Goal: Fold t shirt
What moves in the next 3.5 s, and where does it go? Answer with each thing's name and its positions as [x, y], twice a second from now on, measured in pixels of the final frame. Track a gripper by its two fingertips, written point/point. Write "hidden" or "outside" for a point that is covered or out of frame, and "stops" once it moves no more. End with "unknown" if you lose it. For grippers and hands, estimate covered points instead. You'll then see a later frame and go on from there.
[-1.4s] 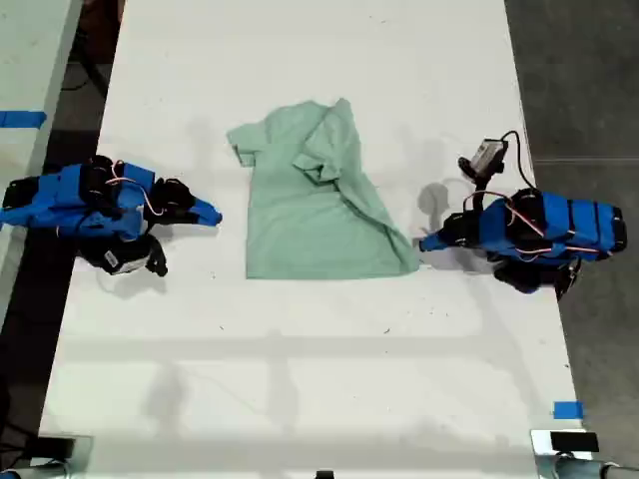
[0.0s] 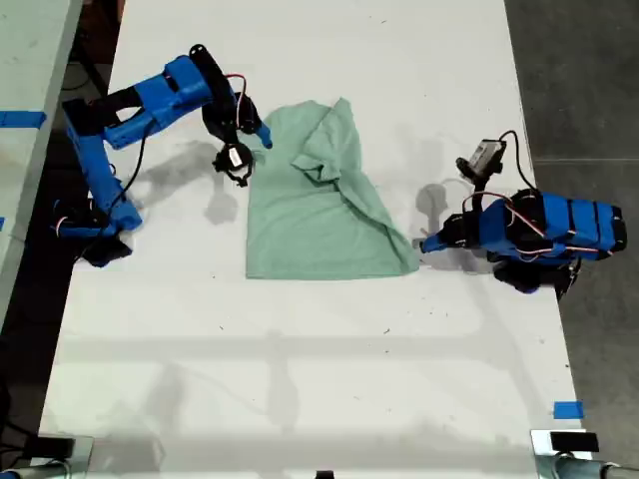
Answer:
robot's left gripper: [244, 146]/[263, 144] [233, 153]/[251, 151] [239, 146]/[240, 146] [271, 120]/[272, 120] [299, 134]/[313, 134] [251, 151]/[266, 149] [213, 230]/[223, 227] [217, 220]/[220, 218]

